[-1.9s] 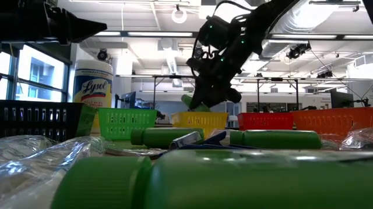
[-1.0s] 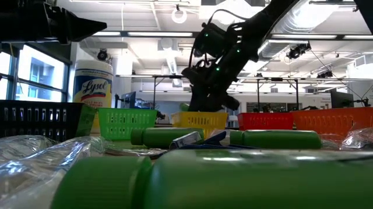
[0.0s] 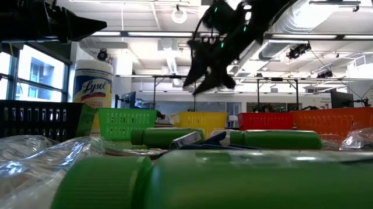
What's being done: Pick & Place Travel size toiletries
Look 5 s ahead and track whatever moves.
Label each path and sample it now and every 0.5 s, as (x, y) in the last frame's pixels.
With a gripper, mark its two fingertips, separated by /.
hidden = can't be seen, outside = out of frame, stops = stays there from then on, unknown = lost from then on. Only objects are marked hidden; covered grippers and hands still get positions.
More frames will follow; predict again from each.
robot's left gripper: (106, 24)/(106, 24) (107, 28)/(107, 28) (107, 29)/(107, 29) (107, 28)/(107, 28) (108, 32)/(108, 32) (108, 35)/(108, 35) (108, 45)/(108, 45) (107, 48)/(107, 48) (129, 51)/(129, 51) (164, 46)/(153, 42) (145, 58)/(111, 51)
robot's right gripper: (183, 83)/(191, 90) outside outside (280, 17)/(280, 17) (279, 51)/(279, 51) (280, 49)/(279, 49) (276, 47)/(276, 47) (274, 49)/(274, 49) (275, 53)/(275, 53) (275, 50)/(275, 50) (275, 50)/(275, 50)

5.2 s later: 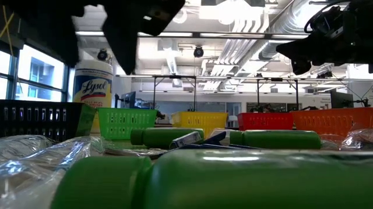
toothbrush in clear wrapper: (50, 173) (50, 173) (50, 173) (50, 173) (50, 173) (70, 166) hidden hidden hidden (98, 42) (102, 40)
green bottle with dark label: (224, 182) (224, 182) (224, 182) (224, 182) (224, 182) (236, 180) (257, 180) (270, 181) stops
robot's left gripper: (131, 65)/(88, 60) (124, 122)/(75, 129) (112, 136)/(61, 144) (114, 145)/(66, 154) (108, 150)/(60, 159) (102, 145)/(96, 146) outside outside (105, 37)/(105, 36) (95, 57)/(94, 57) (99, 57)/(99, 57)

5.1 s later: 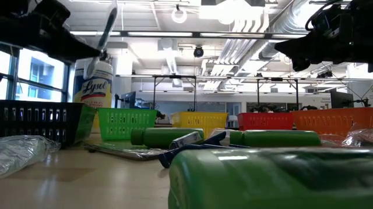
toothbrush in clear wrapper: (103, 40) (129, 37) (148, 54) (147, 67) (146, 80) (144, 93) (143, 104) (144, 109) stops
robot's left gripper: (101, 51)/(100, 51) (125, 45)/(124, 45) (142, 69)/(142, 69) (146, 87)/(146, 87) (140, 96)/(140, 96) (130, 105)/(130, 105) (127, 123)/(127, 123) (134, 121)/(129, 122) (134, 111)/(126, 112) (127, 45)/(123, 42) (115, 47)/(115, 47)

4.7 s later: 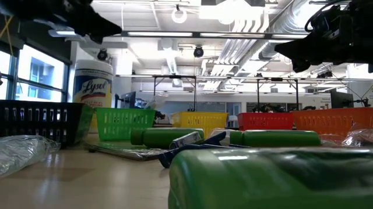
robot's left gripper: (120, 31)/(119, 30) (111, 49)/(111, 49) (110, 58)/(110, 58) (109, 58)/(109, 58) (106, 53)/(106, 53) (106, 47)/(106, 47) (107, 42)/(107, 42) (107, 43)/(107, 43) (105, 54)/(105, 54) stops
robot's right gripper: (275, 49)/(275, 49) (275, 49)/(275, 49) (275, 49)/(275, 49) (275, 47)/(275, 47) (275, 44)/(275, 45) (274, 42)/(274, 42) (274, 44)/(274, 44) (277, 29)/(277, 30) (355, 60)/(355, 60) outside outside

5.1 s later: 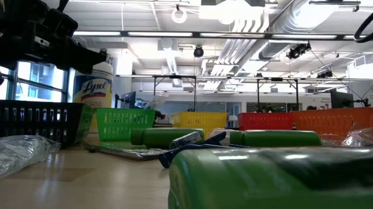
blue disposable razor: (204, 152) (204, 152) (204, 152) (204, 152) (204, 152) (204, 152) (204, 152) (204, 152) (204, 152) (205, 153) (205, 109)
robot's right gripper: outside (361, 53)/(354, 76) (314, 55)/(304, 67) (286, 35)/(270, 47) outside/(272, 5) (272, 39)/(270, 42) (259, 70)/(256, 73) (227, 101)/(223, 106) (229, 158)/(225, 156) (227, 169)/(225, 168) (193, 36)/(193, 39)

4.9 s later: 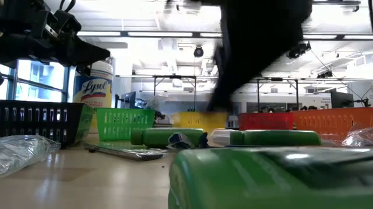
blue disposable razor: (205, 109) hidden (184, 16) (99, 31) (66, 55) (66, 60) (67, 63) (66, 40) hidden hidden hidden
robot's left gripper: (109, 53)/(109, 53) (109, 52)/(109, 52) (110, 45)/(110, 45) (107, 33)/(107, 33) (105, 31)/(105, 31) (105, 31)/(105, 31) (107, 35)/(107, 35) (104, 33)/(104, 33) (96, 17)/(93, 15) outside outside
robot's right gripper: (203, 100)/(202, 101) outside (180, 23)/(180, 26) (87, 23)/(88, 25) (60, 55)/(62, 57) (62, 58)/(64, 60) (65, 63)/(67, 65) (58, 37)/(60, 39) outside outside outside

